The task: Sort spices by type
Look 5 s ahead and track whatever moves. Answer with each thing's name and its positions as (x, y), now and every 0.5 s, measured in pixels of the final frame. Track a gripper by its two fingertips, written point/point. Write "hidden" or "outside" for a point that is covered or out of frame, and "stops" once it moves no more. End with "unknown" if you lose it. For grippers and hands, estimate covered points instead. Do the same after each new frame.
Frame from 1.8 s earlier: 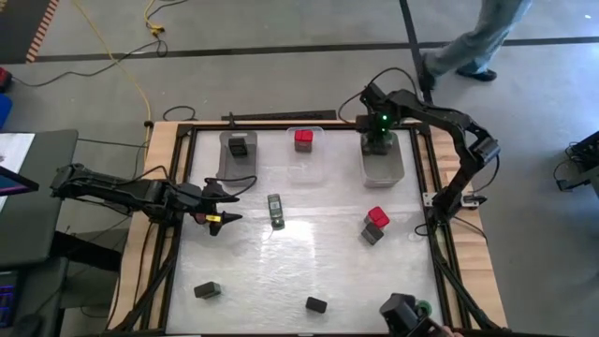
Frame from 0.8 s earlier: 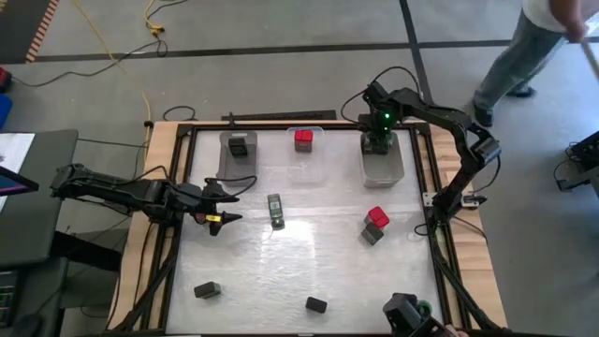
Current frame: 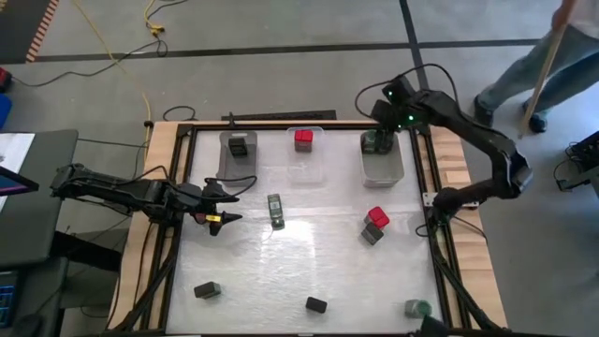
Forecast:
robot's right gripper: (372, 138)/(377, 125) (375, 163)/(384, 151) (378, 195)/(388, 184) (386, 208)/(395, 196) (383, 204)/(393, 192) (390, 196)/(402, 187) (391, 217)/(403, 209) (386, 237)/(399, 229) (374, 243)/(386, 234) (372, 236)/(382, 228) (372, 237)/(380, 230)

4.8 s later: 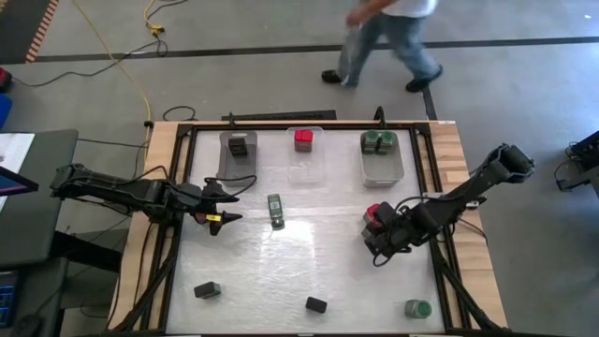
black spice tin: (373, 233) (372, 234) (367, 235) (357, 231) (352, 227) (352, 224) (352, 225) (352, 225) (353, 225) (353, 225) (338, 217)
robot's right gripper: (372, 235)/(380, 228) (373, 239)/(380, 231) (367, 242)/(372, 235) (355, 232)/(359, 225) (348, 217)/(352, 210) (347, 209)/(351, 202) (357, 208)/(362, 199) (355, 214)/(364, 198) (354, 230)/(358, 211) (356, 229)/(359, 218) (347, 219)/(349, 211)

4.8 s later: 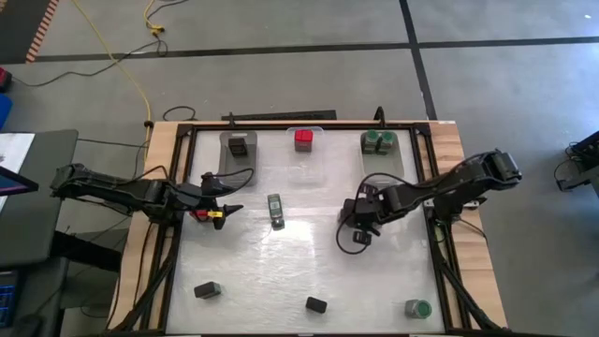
black spice tin: (346, 218) (326, 216) (306, 213) (301, 220) (303, 222) (299, 220) (297, 218) (295, 217) (295, 216) (294, 216) (281, 201)
robot's left gripper: (238, 191)/(243, 206) (238, 191)/(243, 206) (258, 187)/(263, 205) (286, 194)/(290, 212) (299, 204)/(302, 222) (301, 206)/(303, 225) (301, 206)/(303, 223) (302, 210)/(303, 219) (302, 210)/(302, 219) (302, 210)/(302, 219) (291, 200)/(291, 209)
robot's right gripper: (353, 221)/(354, 213) (322, 212)/(323, 202) (311, 214)/(311, 204) (308, 225)/(308, 216) (313, 225)/(313, 216) (309, 221)/(309, 211) (305, 221)/(305, 211) (305, 221)/(305, 211) (305, 221)/(305, 210) (305, 223)/(305, 209) (322, 219)/(324, 200)

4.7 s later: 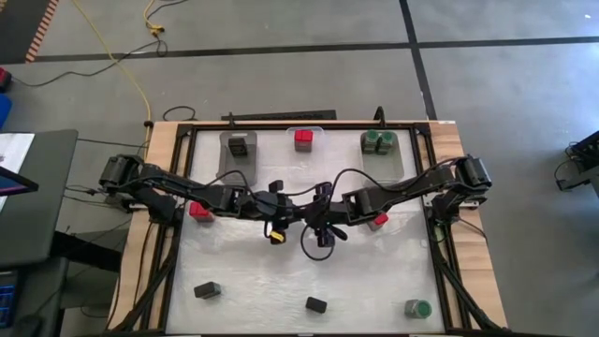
black spice tin: (294, 215) (272, 192) (250, 168) (237, 155) (240, 166) (238, 164) stops
robot's left gripper: (301, 210)/(301, 219) (277, 189)/(279, 198) (236, 156)/(239, 165) (235, 149)/(237, 156) (239, 159)/(240, 165) (237, 157)/(238, 163) (237, 157)/(238, 162) stops
robot's right gripper: (308, 224)/(308, 207) (325, 219)/(329, 200) (325, 220)/(328, 201) (322, 216)/(324, 198) stops

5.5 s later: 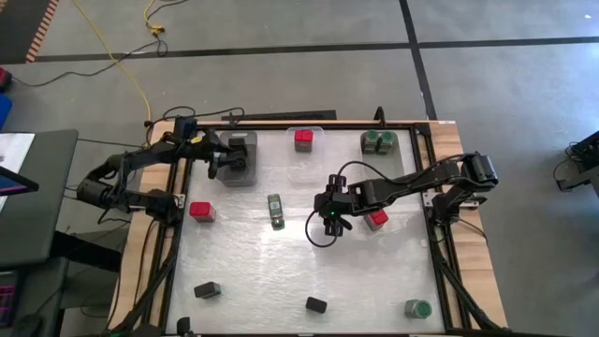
robot's left gripper: (236, 151)/(237, 160) (237, 149)/(237, 158) (237, 142)/(238, 151) (242, 157)/(245, 168) (249, 190)/(251, 202) (253, 214)/(253, 226) (252, 217)/(253, 229) (252, 218)/(252, 231) (252, 216)/(253, 228) (253, 208)/(254, 220) (253, 202)/(255, 214)
robot's right gripper: (320, 215)/(322, 197) (320, 215)/(322, 197) (320, 215)/(323, 197) (324, 206)/(330, 190) (315, 210)/(321, 194) (317, 223)/(322, 205) (372, 233)/(381, 214) (407, 262)/(415, 243) (418, 287)/(423, 266) (419, 309)/(423, 288) (416, 313)/(420, 292)

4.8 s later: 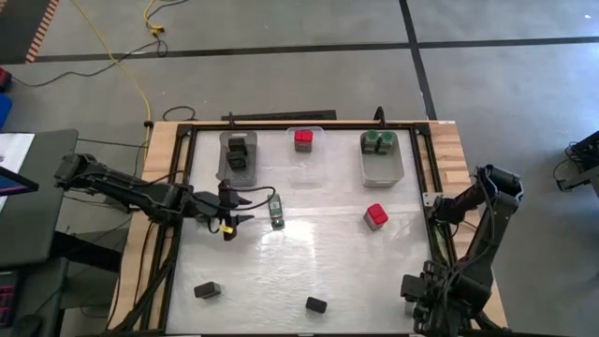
red-lidded spice tin: (376, 218) (376, 218) (376, 218) (376, 218) (376, 218) (376, 218) (374, 218) (373, 217) (373, 217) (369, 212) (337, 178)
robot's right gripper: (417, 313)/(421, 292) (410, 311)/(416, 291) (396, 287)/(405, 263) (378, 266)/(392, 246) (375, 222)/(393, 207) (372, 220)/(389, 208) (371, 219)/(389, 205) (372, 221)/(388, 209) (372, 219)/(384, 210) (372, 219)/(382, 209) (336, 185)/(343, 172)

